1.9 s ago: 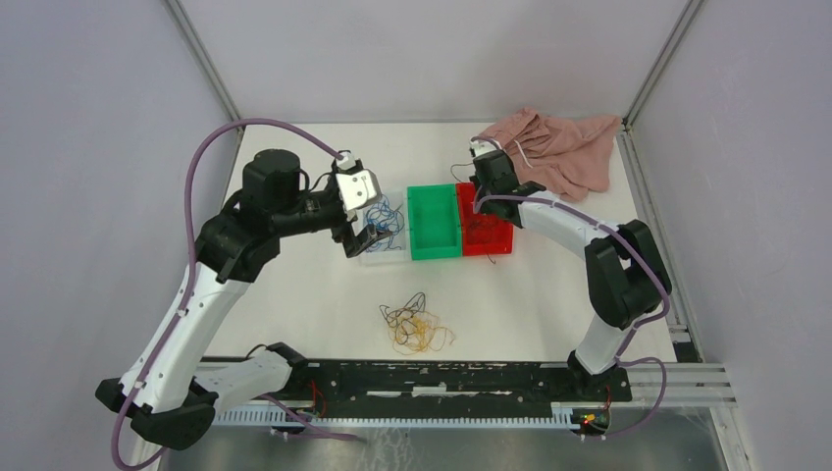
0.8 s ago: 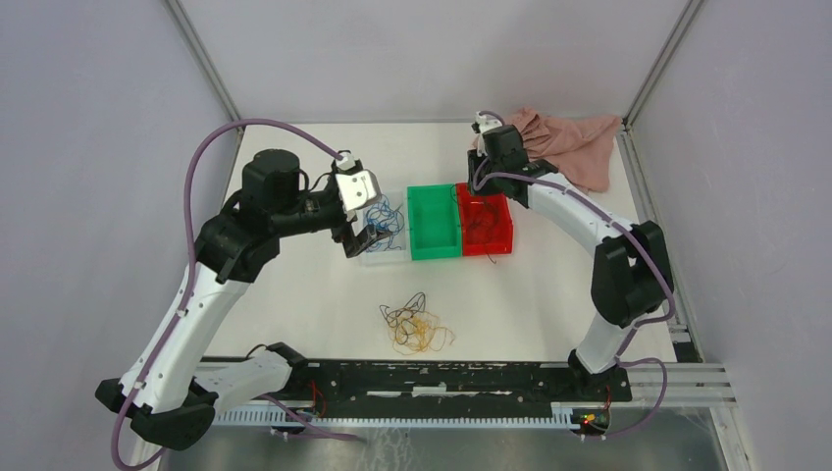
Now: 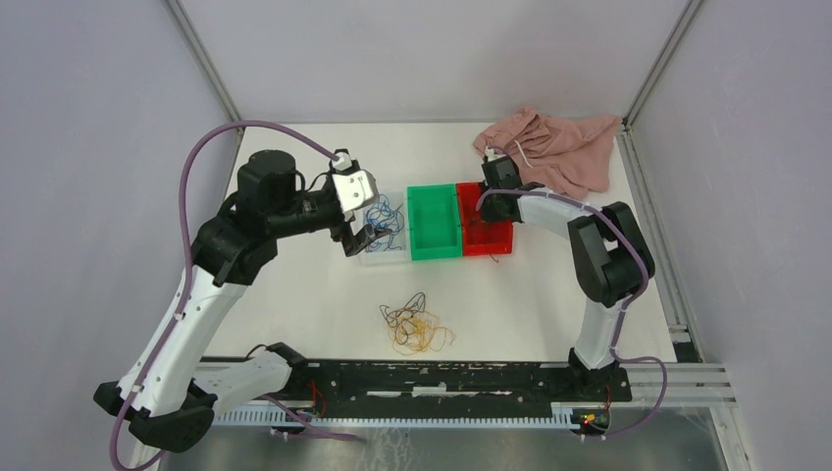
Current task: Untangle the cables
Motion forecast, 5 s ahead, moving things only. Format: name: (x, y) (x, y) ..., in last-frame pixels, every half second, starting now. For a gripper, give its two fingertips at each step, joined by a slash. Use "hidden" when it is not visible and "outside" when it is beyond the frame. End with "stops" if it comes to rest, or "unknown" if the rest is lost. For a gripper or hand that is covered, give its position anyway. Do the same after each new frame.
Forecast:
dark brown cable: (404, 316) (404, 316) (404, 316) (404, 316) (404, 316) (405, 316) (405, 316) (401, 286) (403, 267) (408, 268) (405, 260)
yellow cable: (420, 333) (420, 333) (420, 333) (420, 333) (420, 333) (420, 333) (420, 333) (408, 306) (406, 293) (411, 291) (408, 284)
yellow cable: (422, 333) (422, 333) (422, 333) (422, 333) (422, 333) (422, 333) (422, 333) (411, 308) (409, 298) (413, 296) (410, 288)
robot's left gripper: (377, 183)/(392, 228) (377, 183)/(392, 228) (377, 183)/(392, 228) (376, 185)/(391, 230) (378, 243)/(387, 279) (379, 294)/(383, 319) (385, 302)/(385, 313) (392, 277)/(392, 277) (401, 252)/(401, 252) (407, 255)/(407, 255) (411, 257)/(411, 257)
robot's right gripper: (487, 216)/(487, 216) (481, 171)/(485, 171) (477, 197)/(478, 197) (472, 191)/(484, 191) (448, 237)/(462, 230) (461, 235)/(471, 231) (464, 234)/(468, 233) (446, 237)/(457, 232) (414, 252)/(424, 243) (400, 256)/(409, 247) (400, 247)/(411, 240)

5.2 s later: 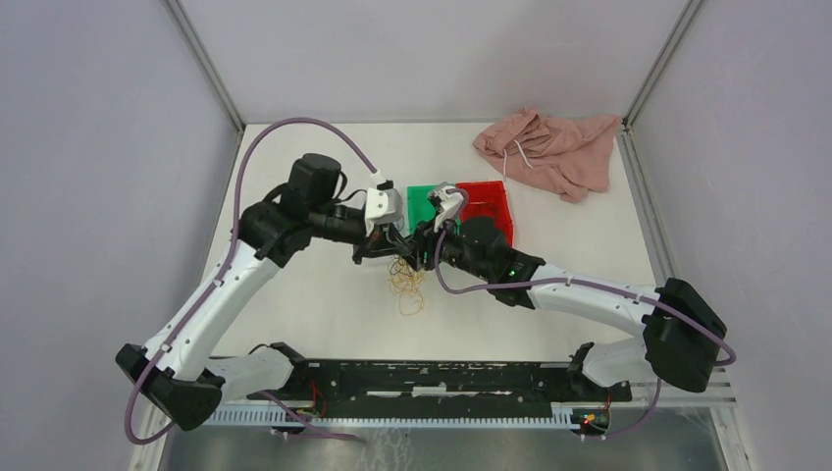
dark brown cable: (404, 258) (406, 244) (409, 209) (403, 203) (393, 220) (394, 220) (403, 212) (407, 194) (398, 188) (398, 198) (409, 217)
yellow cable: (407, 284) (409, 295) (400, 254) (396, 248) (400, 276) (395, 269) (403, 273) (418, 297) stops
yellow cable: (408, 288) (411, 298) (403, 256) (399, 250) (404, 280) (397, 272) (405, 275) (419, 300) stops
robot's left gripper: (412, 252)/(412, 252) (408, 212)/(408, 212) (391, 140)/(391, 140) (384, 152)/(384, 152) (391, 164)/(391, 164) (390, 165)/(390, 165) (387, 153)/(387, 153) (372, 125)/(372, 125) (352, 90)/(352, 90) (373, 144)/(373, 144) (387, 181)/(387, 181)
robot's right gripper: (394, 246)/(404, 238) (395, 255)/(403, 249) (409, 273)/(418, 269) (421, 235)/(442, 222) (385, 243)/(399, 223) (373, 245)/(381, 234) (373, 246)/(379, 241) (390, 282)/(396, 278) (387, 290)/(398, 283) (387, 241)/(406, 223) (415, 243)/(434, 219)

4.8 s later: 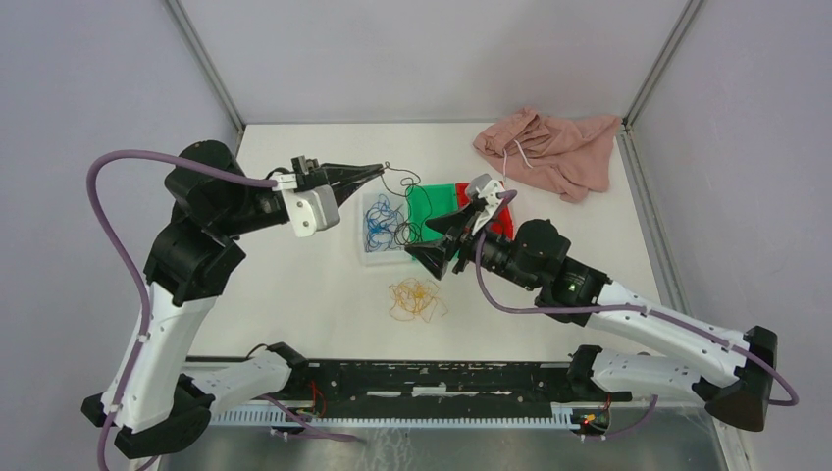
dark brown cable: (408, 213) (411, 222) (415, 230) (441, 207) (471, 195) (479, 217) (481, 223) (481, 223) (482, 222) (482, 221) hidden
robot's left gripper: (385, 169)/(385, 169) (388, 184)/(388, 184) (391, 186)/(391, 186) (390, 176)/(395, 207) (381, 176)/(391, 227) (377, 180)/(388, 230) (377, 180)/(388, 230) (380, 198)/(388, 245) (380, 214)/(387, 258) (380, 217)/(386, 260) (348, 221)/(362, 254)
robot's right gripper: (406, 244)/(425, 221) (425, 235)/(448, 203) (388, 226)/(405, 195) (412, 174)/(412, 174) (478, 172)/(478, 172) (486, 191)/(495, 188) (481, 179)/(491, 177) (487, 213)/(488, 213) (480, 224)/(480, 224) (474, 210)/(479, 209) (430, 255)/(438, 244)

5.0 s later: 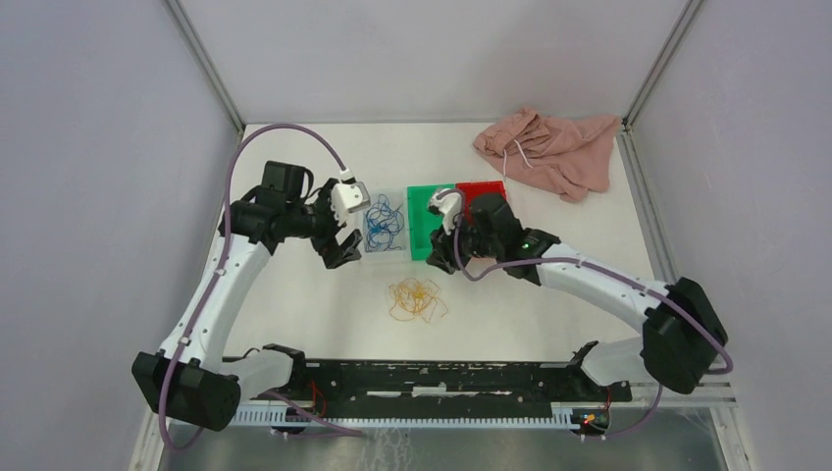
yellow cable: (416, 299) (416, 299) (419, 298) (411, 281) (389, 280) (382, 285) (390, 284) (433, 276) (399, 291) (390, 291) (380, 291)
yellow cable: (417, 301) (417, 301) (420, 299) (414, 283) (392, 282) (388, 289) (397, 288) (437, 279) (403, 295) (394, 295) (385, 295)
robot's left gripper: (347, 222)/(361, 255) (345, 223)/(360, 257) (345, 222)/(361, 256) (346, 229)/(363, 264) (363, 249)/(373, 284) (367, 269)/(368, 273) (366, 266)/(366, 266) (351, 263)/(359, 293) (364, 240)/(372, 275) (380, 261)/(381, 275) (374, 257)/(374, 257)
robot's right gripper: (428, 259)/(436, 248) (398, 285)/(399, 273) (400, 284)/(400, 284) (400, 266)/(400, 266) (381, 263)/(381, 263) (375, 269)/(375, 269) (396, 269)/(396, 269) (415, 252)/(415, 252) (394, 261)/(394, 261) (374, 269)/(374, 269) (375, 273)/(375, 272)

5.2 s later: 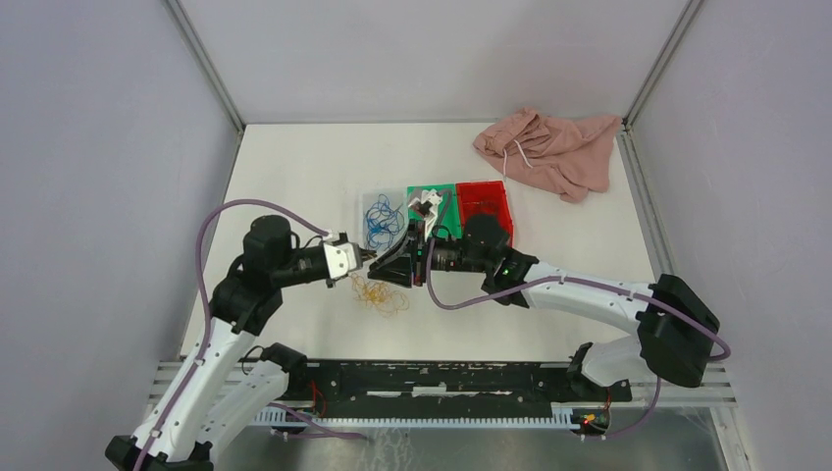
yellow cable: (377, 290) (380, 284) (377, 257) (374, 254) (369, 239) (353, 205) (329, 172) (303, 156) (261, 183) (345, 169) (366, 175)
yellow cable: (381, 295) (383, 292) (382, 273) (386, 294) (388, 303) (388, 298) (391, 302) (392, 305) (394, 310) (403, 310) (403, 310)
robot's left gripper: (377, 253)/(377, 253) (381, 231)/(381, 231) (383, 204)/(383, 204) (377, 169)/(377, 169) (368, 131)/(368, 131) (339, 83)/(339, 83) outside outside outside (310, 73)/(310, 73) (350, 113)/(350, 113)
robot's right gripper: (368, 274)/(369, 268) (360, 271)/(360, 268) (358, 277)/(358, 276) (359, 287)/(359, 286) (366, 299)/(366, 298) (378, 315)/(380, 312) (382, 310)/(385, 307) (385, 308)/(390, 304) (377, 299)/(387, 289) (367, 270)/(379, 250) (377, 214)/(393, 199)

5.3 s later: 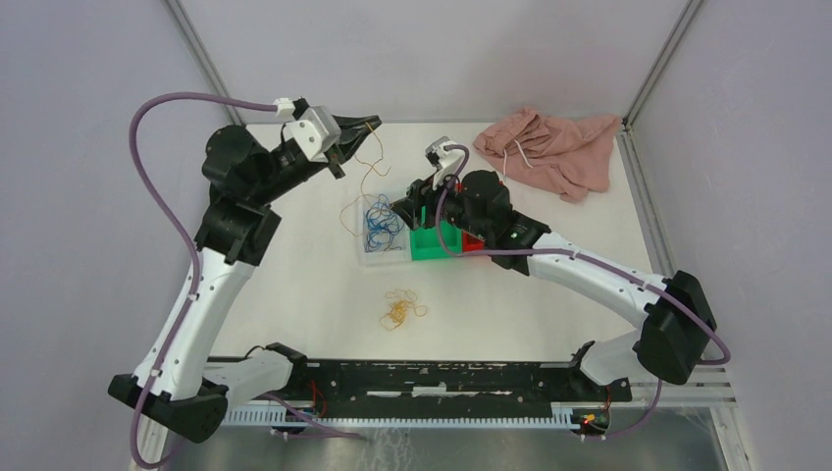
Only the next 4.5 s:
yellow cable: (368, 186) (396, 172) (408, 183) (419, 194) (428, 203) (431, 211) (431, 222) (433, 228) (433, 228) hidden
robot's left gripper: (380, 118)/(380, 118) (406, 116)/(406, 116) (434, 121)/(434, 121) (442, 134)/(442, 134) (428, 150)/(428, 150) (436, 167)/(436, 167) (447, 188)/(447, 188) (435, 202)/(442, 216) (422, 191)/(434, 216) (375, 185)/(387, 216)
robot's right gripper: (391, 204)/(406, 193) (408, 200)/(422, 192) (433, 203)/(446, 197) (445, 203)/(457, 198) (448, 217)/(464, 212) (467, 207)/(481, 205) (479, 203)/(491, 203) (483, 198)/(495, 198) (484, 198)/(496, 198) (431, 225)/(442, 221)

